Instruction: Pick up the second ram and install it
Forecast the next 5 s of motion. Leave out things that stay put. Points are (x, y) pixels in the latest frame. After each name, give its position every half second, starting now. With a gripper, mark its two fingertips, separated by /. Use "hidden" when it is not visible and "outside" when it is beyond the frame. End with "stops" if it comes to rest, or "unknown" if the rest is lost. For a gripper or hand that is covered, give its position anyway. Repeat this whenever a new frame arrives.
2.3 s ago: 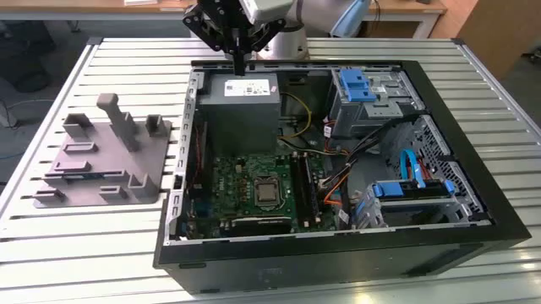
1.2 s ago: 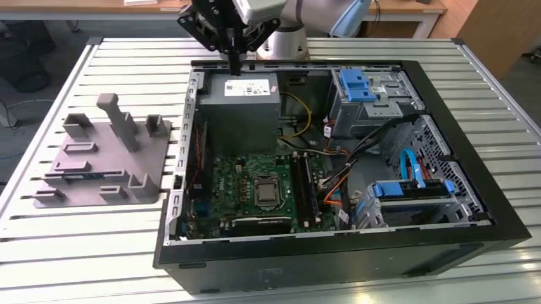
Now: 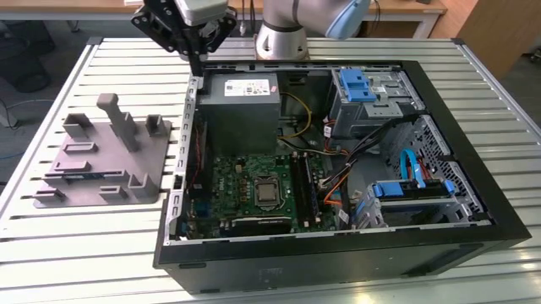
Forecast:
gripper: (201, 78)/(201, 78) (189, 78)/(189, 78) (178, 79)/(178, 79) (169, 79)/(169, 79) (159, 80)/(159, 80) (150, 81)/(150, 81) (141, 81)/(141, 81) (132, 82)/(132, 82) (123, 82)/(123, 82) (114, 83)/(114, 83) (105, 84)/(105, 84)

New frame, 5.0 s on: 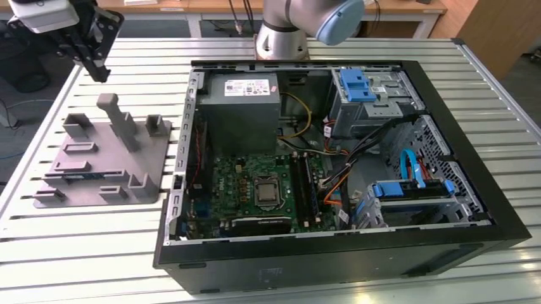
gripper: (105, 84)/(105, 84) (101, 87)/(101, 87) (95, 90)/(95, 90) (87, 92)/(87, 92) (80, 94)/(80, 94) (73, 96)/(73, 96) (67, 98)/(66, 98) (61, 100)/(61, 100) (56, 102)/(56, 102) (52, 104)/(52, 104) (48, 106)/(48, 106)

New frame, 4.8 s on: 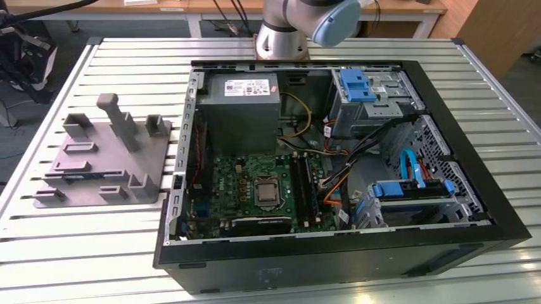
gripper: (50, 105)/(50, 105) (46, 108)/(46, 108) (42, 110)/(42, 110) (39, 112)/(38, 112) (35, 114)/(35, 114) (33, 117)/(32, 117) (30, 120)/(30, 120) (27, 122)/(27, 122) (25, 125)/(24, 125) (22, 129)/(22, 129) (21, 139)/(21, 139)

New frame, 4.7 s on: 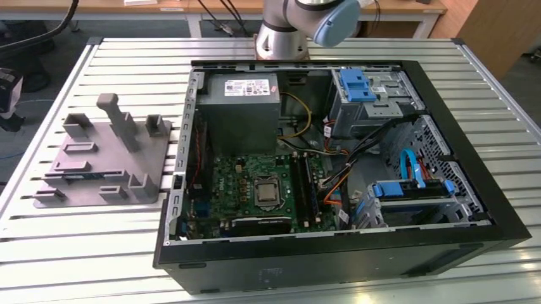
gripper: (22, 133)/(22, 133) (22, 142)/(22, 142) (29, 146)/(29, 146) (39, 150)/(39, 150) (47, 153)/(47, 153) (53, 156)/(53, 156) (56, 159)/(56, 159) (59, 163)/(59, 163) (62, 166)/(62, 166) (65, 169)/(65, 169) (68, 172)/(68, 172)

